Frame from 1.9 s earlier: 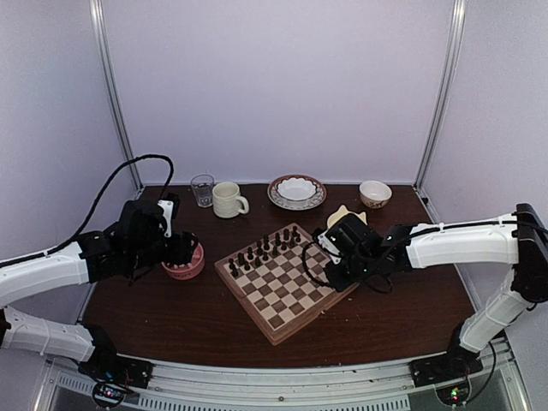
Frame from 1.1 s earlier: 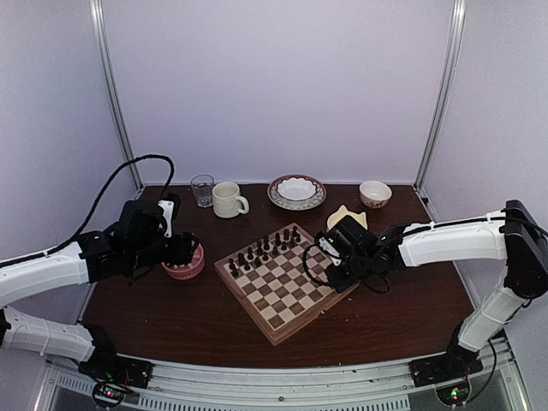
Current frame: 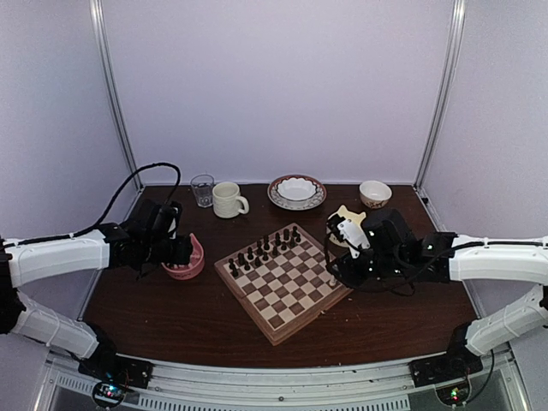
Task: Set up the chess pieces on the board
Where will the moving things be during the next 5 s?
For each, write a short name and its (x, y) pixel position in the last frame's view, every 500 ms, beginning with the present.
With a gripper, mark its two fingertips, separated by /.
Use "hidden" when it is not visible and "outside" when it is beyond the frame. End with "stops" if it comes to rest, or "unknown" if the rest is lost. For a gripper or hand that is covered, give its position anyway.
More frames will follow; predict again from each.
robot's left gripper: (174, 247)/(191, 249) (172, 250)/(184, 250) (168, 252)/(178, 253) (171, 256)/(178, 256) (173, 256)/(178, 256) (171, 250)/(175, 250) (171, 247)/(175, 247) (200, 246)/(203, 246) (244, 262)/(247, 263) (264, 279)/(267, 281) (263, 296)/(266, 298)
robot's right gripper: (327, 268)/(336, 261) (322, 270)/(330, 264) (320, 272)/(326, 266) (319, 272)/(326, 267) (319, 273)/(325, 268) (319, 274)/(325, 269) (317, 277)/(323, 271) (311, 281)/(316, 275) (308, 286)/(313, 278) (317, 278)/(322, 270) (332, 266)/(338, 258)

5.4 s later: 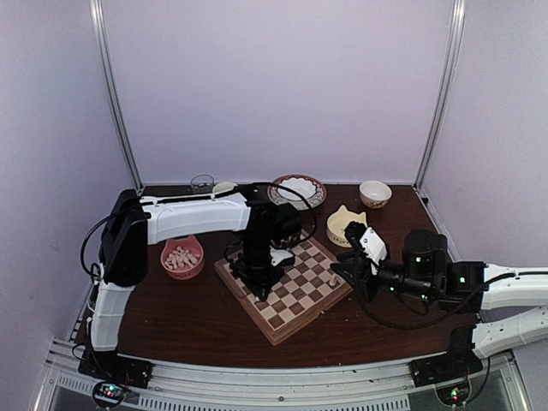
white pawn: (258, 299) (263, 310) (267, 323) (259, 337) (240, 342) (241, 345) hidden hidden hidden hidden (242, 343)
robot's left gripper: (260, 298)/(264, 301) (260, 297)/(270, 304) (245, 297)/(256, 305) (224, 307)/(234, 315) (232, 317)/(243, 325) (230, 325)/(243, 338) (237, 331)/(250, 347) (238, 338)/(247, 350) (240, 342)/(246, 352) (237, 339)/(243, 348) (232, 338)/(241, 353)
robot's right gripper: (331, 267)/(337, 259) (331, 267)/(337, 259) (321, 281)/(326, 272) (281, 322)/(284, 310) (273, 341)/(274, 327) (278, 335)/(280, 322) (280, 327)/(283, 313) (280, 325)/(283, 312) (284, 319)/(287, 307) (285, 318)/(289, 306) (287, 315)/(290, 303)

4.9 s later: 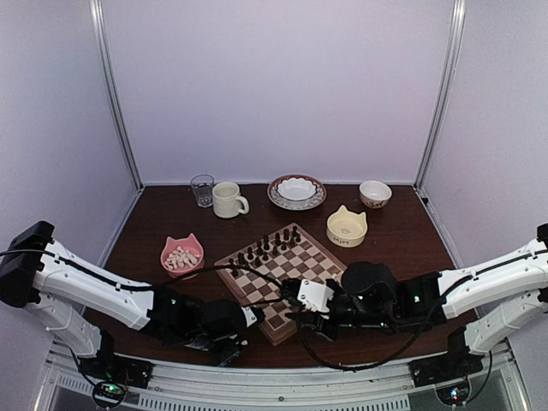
white pawn: (242, 343) hidden hidden (268, 345) (270, 347) (275, 350) (275, 351) (275, 351) (275, 352) hidden hidden
robot's left gripper: (232, 337)/(242, 352) (235, 341)/(242, 351) (234, 341)/(237, 347) (247, 338)/(250, 343) (270, 351)/(271, 356) (271, 353)/(272, 358) (271, 351)/(272, 356) (271, 351)/(272, 356) (269, 346)/(271, 358) (227, 299)/(240, 316) (204, 290)/(219, 305)
robot's right gripper: (287, 315)/(290, 303) (287, 314)/(290, 303) (286, 317)/(289, 305) (283, 336)/(283, 323) (280, 343)/(280, 328) (276, 356)/(274, 343) (277, 358)/(276, 352) (277, 360)/(275, 349) (276, 355)/(276, 352) (287, 289)/(288, 285) (319, 261)/(321, 259)

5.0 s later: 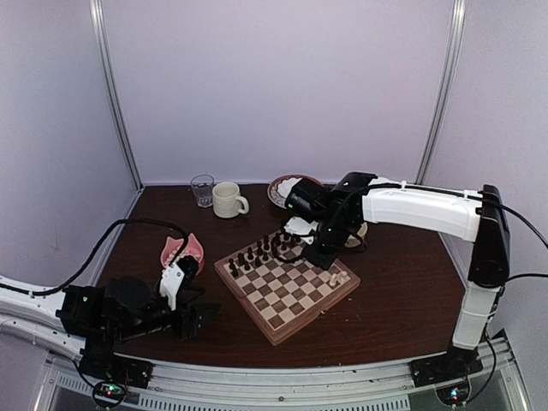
robot's left gripper: (205, 290)/(219, 305) (202, 291)/(217, 306) (202, 291)/(217, 306) (202, 292)/(217, 306) (202, 292)/(217, 307) (201, 291)/(216, 306) (182, 273)/(204, 286) (171, 254)/(194, 257) (184, 253)/(204, 256) (188, 255)/(203, 255) (192, 260)/(200, 260)
robot's right gripper: (317, 262)/(319, 260) (337, 257)/(339, 255) (337, 263)/(339, 261) (337, 266)/(339, 264) (336, 268)/(340, 263) (334, 261)/(338, 256) (331, 241)/(336, 236) (324, 249)/(330, 243) (324, 238)/(330, 233) stops

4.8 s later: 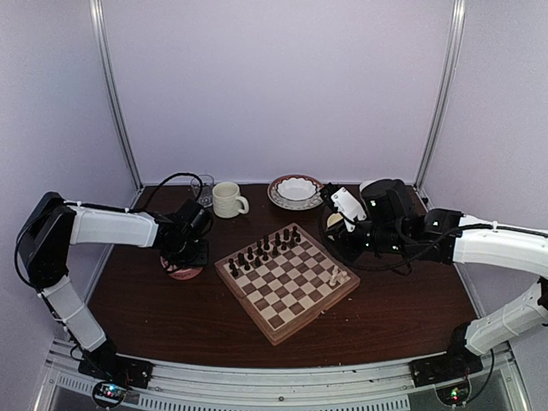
tall white chess piece: hidden hidden hidden hidden hidden hidden (183, 265) (208, 283) (237, 305) (253, 308) hidden
robot's left gripper: (191, 259)/(202, 259) (188, 258)/(195, 258) (182, 254)/(194, 254) (183, 258)/(195, 257) (185, 260)/(193, 259) (185, 261)/(189, 260) (182, 251)/(186, 250) (208, 287)/(211, 288) (236, 306)/(239, 306) (257, 311)/(259, 312) (266, 316)/(269, 317)
robot's right gripper: (323, 236)/(329, 230) (323, 236)/(329, 231) (322, 237)/(328, 232) (321, 239)/(327, 234) (321, 239)/(327, 234) (320, 239)/(327, 234) (319, 241)/(325, 235) (309, 252)/(314, 245) (284, 304)/(288, 280) (286, 322)/(291, 276) (277, 326)/(276, 304)

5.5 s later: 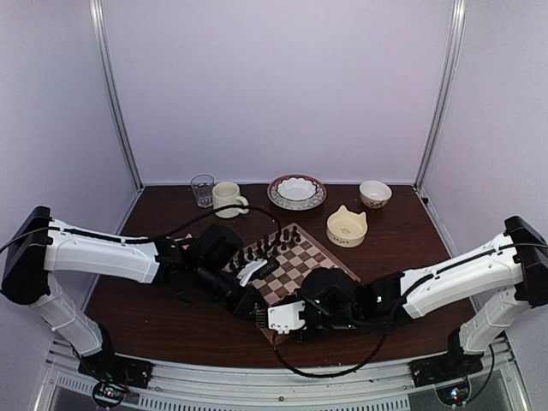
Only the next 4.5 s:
tall white chess piece: hidden hidden hidden (276, 282) (273, 280) (275, 275) (278, 274) (289, 281) hidden hidden
robot's left gripper: (270, 318)/(272, 320) (270, 317)/(274, 319) (242, 287)/(253, 298) (244, 279)/(254, 296) (263, 268)/(271, 283) (272, 272)/(275, 277) (274, 272)/(276, 275) (281, 278)/(284, 281) (310, 285)/(313, 289) (321, 286)/(323, 290)
robot's right gripper: (276, 322)/(275, 308) (276, 320)/(276, 313) (279, 309)/(280, 302) (281, 289)/(283, 283) (278, 287)/(280, 281) (277, 285)/(279, 278) (278, 288)/(283, 273) (310, 260)/(326, 240) (337, 235)/(361, 225) (357, 228)/(383, 223)

